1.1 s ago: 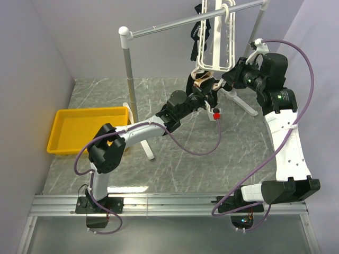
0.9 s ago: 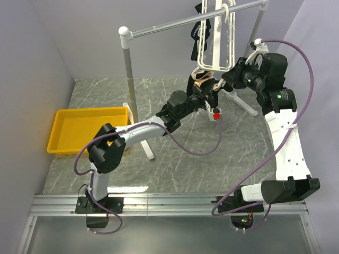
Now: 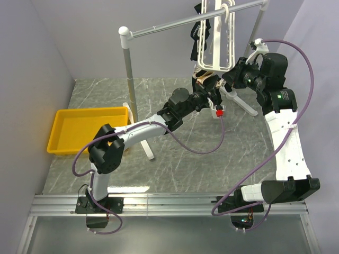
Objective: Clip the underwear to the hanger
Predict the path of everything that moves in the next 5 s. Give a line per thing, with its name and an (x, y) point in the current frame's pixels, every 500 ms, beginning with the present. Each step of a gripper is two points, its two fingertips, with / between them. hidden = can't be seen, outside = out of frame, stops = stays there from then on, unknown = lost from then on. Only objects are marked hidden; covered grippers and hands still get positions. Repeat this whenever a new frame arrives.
black underwear with beige waistband: (207, 89) (207, 89) (209, 89) (207, 87) (202, 91) (195, 97) (195, 100) stops
white clip hanger: (216, 33) (216, 32) (218, 33) (219, 36) (220, 36) (213, 44) (203, 42) (207, 41) (206, 40) (203, 40) (203, 43)
black underwear with white lettering: (200, 33) (199, 32) (204, 33) (203, 41) (210, 41) (208, 51) (193, 45) (200, 45) (193, 42) (187, 41) (195, 48)
robot's left gripper: (218, 77)/(218, 77) (218, 77)/(218, 77) (219, 76)/(220, 77) (221, 75)/(221, 75) (218, 80)/(218, 93) (209, 89)/(211, 110) (212, 82)/(214, 103) (210, 82)/(206, 102) (214, 86)/(206, 102) (210, 88)/(203, 103) (209, 81)/(203, 96)
robot's right gripper: (224, 75)/(225, 75) (223, 75)/(225, 75) (221, 75)/(226, 75) (219, 76)/(227, 77) (218, 77)/(231, 78) (224, 81)/(239, 81) (225, 84)/(240, 82) stops

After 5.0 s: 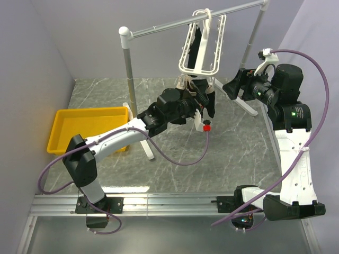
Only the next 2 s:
robot's left gripper: (209, 81)/(203, 96) (205, 80)/(200, 96) (195, 90)/(193, 111) (173, 76)/(186, 101) (107, 91)/(128, 99)
robot's right gripper: (224, 86)/(239, 84) (224, 86)/(239, 84) (225, 86)/(240, 84) (225, 91)/(240, 87) (223, 122)/(238, 116)

